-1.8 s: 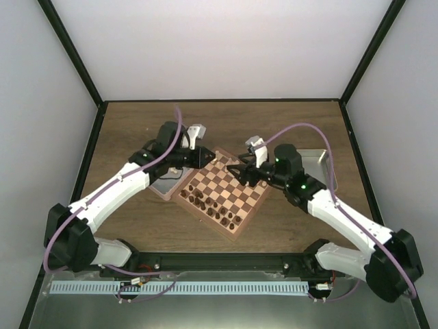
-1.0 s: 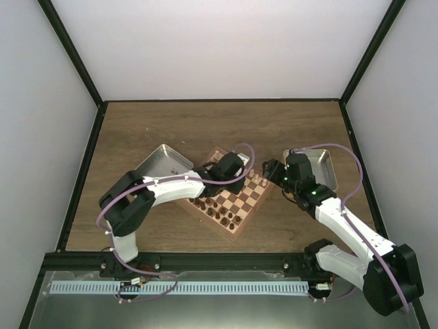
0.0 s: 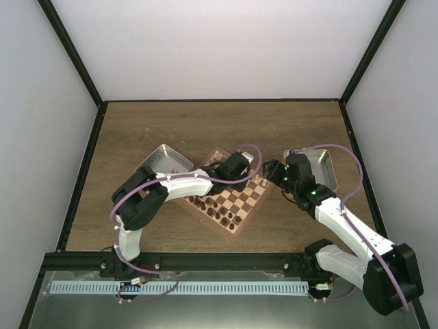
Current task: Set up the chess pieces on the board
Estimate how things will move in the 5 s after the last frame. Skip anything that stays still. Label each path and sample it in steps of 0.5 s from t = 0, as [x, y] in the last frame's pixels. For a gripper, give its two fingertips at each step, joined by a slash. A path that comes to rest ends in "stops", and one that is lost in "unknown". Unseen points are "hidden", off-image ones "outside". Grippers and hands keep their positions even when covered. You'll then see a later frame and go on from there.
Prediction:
light wooden pawn: [173, 170] [173, 170] hidden hidden hidden hidden hidden hidden hidden [190, 165] hidden
left gripper: [247, 174]/[244, 177] [247, 173]/[244, 177] [244, 172]/[240, 177] [189, 171]/[185, 175] [177, 170]/[172, 174] [178, 168]/[174, 172] [178, 167]/[174, 171] [178, 168]/[175, 171] [182, 164]/[180, 167] [189, 162]/[187, 165] [198, 163]/[197, 165]
right gripper: [264, 173]/[264, 164] [264, 173]/[264, 164] [264, 173]/[264, 164] [261, 175]/[260, 166] [260, 175]/[259, 166] [259, 175]/[258, 166] [258, 175]/[257, 166] [257, 174]/[256, 165] [226, 171]/[225, 164] [202, 170]/[201, 165] [197, 168]/[197, 164]

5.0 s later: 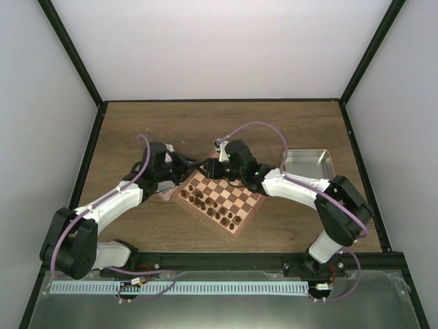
pink-sided metal tin: [164, 172] [164, 172] [164, 172] [164, 172] [164, 172] [164, 172] [164, 172] [164, 172] [162, 162] [157, 166] [153, 168]
left gripper: [198, 162]/[197, 165] [194, 159]/[189, 166] [187, 157]/[183, 167] [180, 158]/[177, 167] [173, 158]/[172, 167] [167, 156]/[167, 165] [163, 152]/[163, 161] [160, 147]/[160, 158] [146, 154]/[145, 165] [145, 173]/[142, 182] [143, 174]/[139, 182]
right gripper: [197, 167]/[197, 164] [205, 169]/[205, 166] [215, 172]/[215, 170] [226, 176]/[226, 173] [237, 181]/[237, 177] [242, 181]/[242, 176] [242, 178]/[242, 172] [244, 174]/[244, 167] stops

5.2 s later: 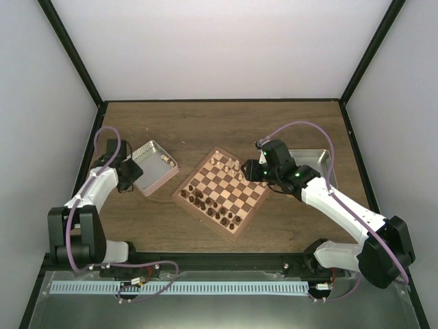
left gripper: [142, 171]/[138, 178] [151, 156]/[149, 163] [163, 158]/[161, 165] [164, 157]/[161, 165] [165, 157]/[162, 164] [167, 157]/[165, 164] [169, 153]/[169, 160] [170, 156]/[170, 162] [169, 156]/[168, 162] stops

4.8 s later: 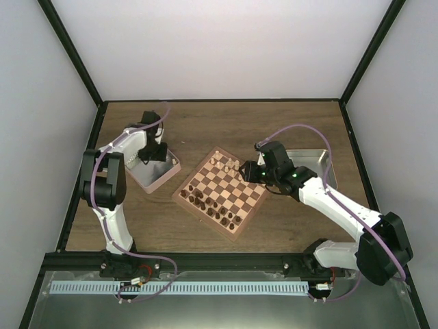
left gripper: [166, 156]/[165, 160] [168, 156]/[166, 160] [169, 155]/[167, 159] [169, 157]/[168, 161] [170, 153]/[169, 157] [169, 155]/[168, 159] [168, 157]/[167, 161] [172, 159]/[170, 163] [199, 161]/[197, 164] [207, 162]/[205, 164] [208, 159]/[209, 164]
right gripper: [239, 172]/[239, 167] [239, 172]/[239, 167] [239, 172]/[239, 167] [239, 172]/[239, 167] [238, 172]/[238, 167] [235, 172]/[235, 167] [232, 172]/[232, 167] [226, 169]/[226, 164] [208, 152]/[208, 148] [204, 155]/[203, 151] [207, 155]/[206, 150]

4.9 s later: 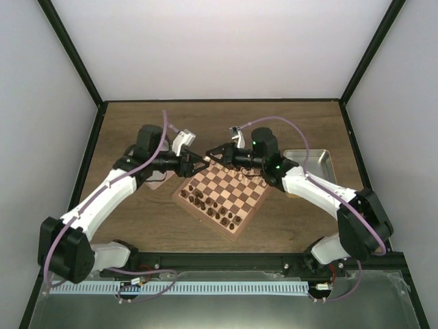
light wooden chess piece: [207, 159] [205, 145] [205, 145] [205, 144] [206, 144] hidden hidden hidden hidden hidden [223, 158]
left gripper: [208, 161]/[209, 165] [205, 149]/[213, 154] [205, 147]/[210, 152] [204, 146]/[208, 150] [204, 145]/[207, 147] [216, 153]/[215, 156] [225, 158]/[223, 161] [227, 157]/[225, 160] [227, 157]/[224, 160] [228, 157]/[224, 160] [223, 150]/[218, 155]
right gripper: [207, 156]/[206, 151] [208, 146]/[207, 139] [208, 147]/[208, 139] [208, 147]/[208, 139] [207, 150]/[208, 138] [242, 156]/[240, 142] [265, 163]/[262, 148] [265, 167]/[263, 153] stops

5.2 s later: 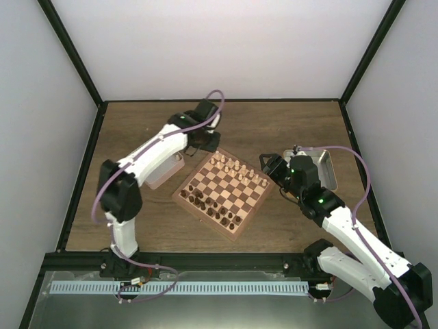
left gripper: [218, 145]/[214, 151] [178, 157]/[176, 164] [181, 155]/[178, 162] [181, 153]/[179, 159] [181, 151]/[179, 157] [179, 151]/[176, 157] [180, 151]/[177, 156] [181, 153]/[178, 156] [198, 158]/[196, 161] [231, 170]/[229, 173] [260, 186]/[258, 188]
right gripper: [263, 169]/[260, 155] [261, 169]/[259, 156] [261, 169]/[259, 156] [261, 169]/[258, 156] [261, 169]/[258, 156] [260, 169]/[257, 156] [260, 170]/[257, 157] [260, 170]/[257, 157] [265, 170]/[264, 156] [276, 170]/[280, 156] [303, 169]/[313, 156]

